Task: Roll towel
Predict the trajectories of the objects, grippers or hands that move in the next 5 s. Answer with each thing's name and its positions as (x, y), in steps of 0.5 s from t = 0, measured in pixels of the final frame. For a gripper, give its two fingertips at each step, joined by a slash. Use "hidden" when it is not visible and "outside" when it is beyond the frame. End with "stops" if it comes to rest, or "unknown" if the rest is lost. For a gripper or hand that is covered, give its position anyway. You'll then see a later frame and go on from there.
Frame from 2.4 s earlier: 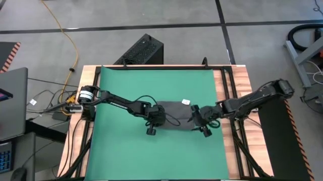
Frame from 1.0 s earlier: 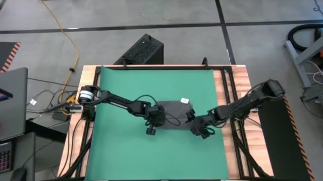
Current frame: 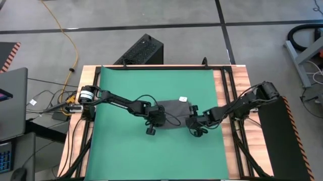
grey towel: (174, 114) (177, 122) (180, 121) (180, 121) (180, 121) (180, 121) (180, 121) (181, 122) (183, 123) (186, 123) (186, 123)
robot's left gripper: (157, 126)/(157, 126) (158, 134)/(158, 134) (157, 136)/(157, 136) (168, 124)/(168, 124) (171, 123)/(171, 123) (170, 126)/(170, 126) (169, 126)/(169, 126) (167, 129)/(167, 129) (166, 132)/(166, 132) (165, 133)/(165, 133) (167, 130)/(167, 130)
robot's right gripper: (190, 122)/(190, 120) (193, 132)/(193, 130) (196, 130)/(196, 128) (197, 129)/(196, 127) (197, 129)/(196, 127) (196, 129)/(196, 127) (196, 129)/(196, 127) (198, 130)/(197, 129) (196, 125)/(196, 124) (199, 125)/(200, 124) (200, 124)/(201, 124)

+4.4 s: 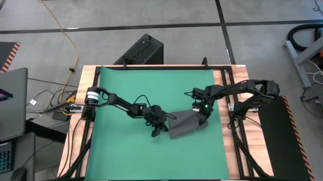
grey towel: (186, 123) (186, 123) (185, 120) (182, 119) (179, 116) (179, 114) (179, 113) stops
robot's left gripper: (165, 133)/(165, 133) (167, 131)/(167, 131) (176, 128)/(176, 128) (172, 132)/(172, 132) (170, 130)/(170, 130) (168, 122)/(168, 122) (166, 119)/(166, 119) (170, 106)/(170, 106) (168, 108)/(168, 108) (161, 113)/(161, 113) (162, 115)/(162, 115)
robot's right gripper: (199, 125)/(200, 124) (200, 124)/(200, 124) (198, 123)/(199, 122) (194, 124)/(194, 124) (189, 121)/(190, 120) (189, 121)/(189, 120) (189, 121)/(189, 120) (189, 121)/(189, 121) (189, 122)/(189, 121) (189, 118)/(190, 118) (189, 114)/(190, 113)

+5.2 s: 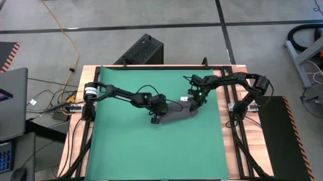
robot's left gripper: (162, 116)/(162, 116) (161, 114)/(161, 114) (166, 108)/(166, 108) (170, 116)/(170, 116) (166, 112)/(166, 112) (160, 114)/(160, 114) (159, 114)/(159, 114) (159, 115)/(159, 115) (158, 115)/(158, 115) (158, 115)/(158, 115) (159, 118)/(159, 118)
robot's right gripper: (190, 111)/(191, 111) (191, 112)/(192, 112) (190, 112)/(191, 111) (190, 112)/(191, 112) (190, 112)/(191, 112) (188, 111)/(190, 110) (190, 103)/(192, 101) (192, 107)/(191, 102) (191, 113)/(187, 105) (190, 113)/(186, 106) (190, 110)/(190, 108)

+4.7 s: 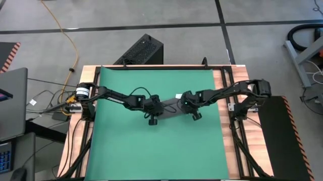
grey towel: (173, 108) (173, 113) (174, 117) (174, 118) (173, 117) (173, 118) (174, 118) (172, 118) (170, 115) (168, 112) (168, 112)
robot's left gripper: (158, 115)/(158, 115) (160, 120)/(160, 120) (159, 126)/(159, 126) (157, 130)/(157, 130) (157, 129)/(157, 129) (163, 120)/(163, 120) (161, 125)/(161, 125) (160, 130)/(160, 130) (160, 131)/(160, 131) (159, 130)/(159, 130) (163, 119)/(163, 119)
robot's right gripper: (190, 110)/(188, 106) (191, 110)/(190, 109) (188, 114)/(188, 113) (187, 112)/(187, 112) (185, 111)/(185, 110) (185, 111)/(185, 110) (187, 111)/(187, 110) (184, 108)/(184, 108) (178, 106)/(178, 105) stops

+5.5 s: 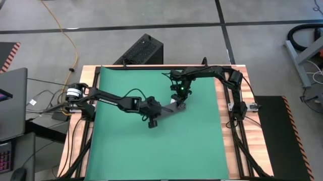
robot's left gripper: (161, 113)/(161, 113) (155, 111)/(155, 111) (153, 112)/(153, 112) (153, 111)/(153, 111) (153, 111)/(153, 111) (153, 110)/(153, 110) (160, 96)/(160, 96) (159, 107)/(159, 107) (156, 112)/(156, 112) (154, 108)/(154, 108) (154, 108)/(154, 108)
robot's right gripper: (178, 105)/(179, 105) (179, 105)/(180, 105) (178, 99)/(180, 97) (171, 95)/(171, 94) (171, 101)/(171, 101) (174, 106)/(174, 106) (175, 109)/(175, 109) (175, 108)/(175, 108) (175, 109)/(175, 109) (174, 114)/(174, 114) (174, 115)/(174, 115)

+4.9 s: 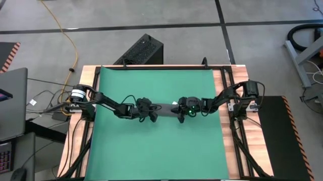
robot's left gripper: (154, 108)/(154, 108) (154, 108)/(154, 108) (154, 106)/(154, 106) (155, 104)/(155, 104) (147, 100)/(147, 100) (137, 100)/(137, 100) (136, 104)/(136, 104) (134, 105)/(134, 105) (130, 102)/(130, 102) (126, 106)/(126, 106) (126, 110)/(126, 110)
robot's right gripper: (174, 115)/(174, 115) (173, 114)/(173, 114) (172, 113)/(172, 113) (173, 109)/(173, 109) (185, 101)/(185, 101) (202, 97)/(202, 96) (202, 103)/(201, 102) (201, 100)/(201, 100) stops

